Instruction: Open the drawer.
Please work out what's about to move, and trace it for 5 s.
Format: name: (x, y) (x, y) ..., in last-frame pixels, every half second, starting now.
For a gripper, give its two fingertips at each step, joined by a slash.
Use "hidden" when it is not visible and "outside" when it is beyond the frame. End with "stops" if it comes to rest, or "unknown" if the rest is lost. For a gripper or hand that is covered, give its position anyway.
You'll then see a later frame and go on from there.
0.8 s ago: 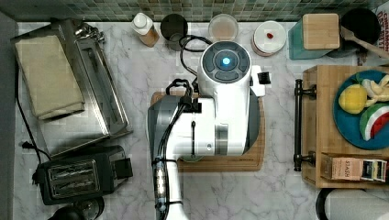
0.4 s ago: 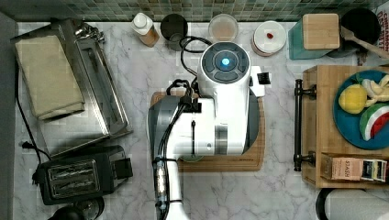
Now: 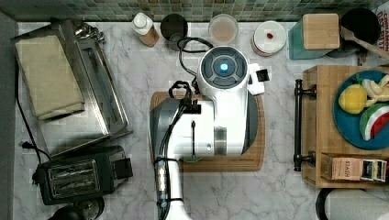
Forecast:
gripper: (232, 108)/(206, 92) (244, 98)/(214, 93) (280, 98)/(250, 95) (311, 110)/(281, 106) (312, 117)/(283, 114) (308, 118)/(280, 119) (310, 126)/(282, 127) (310, 119)/(283, 119) (305, 122)/(279, 121) (303, 125)/(277, 124) (301, 126)/(276, 123)

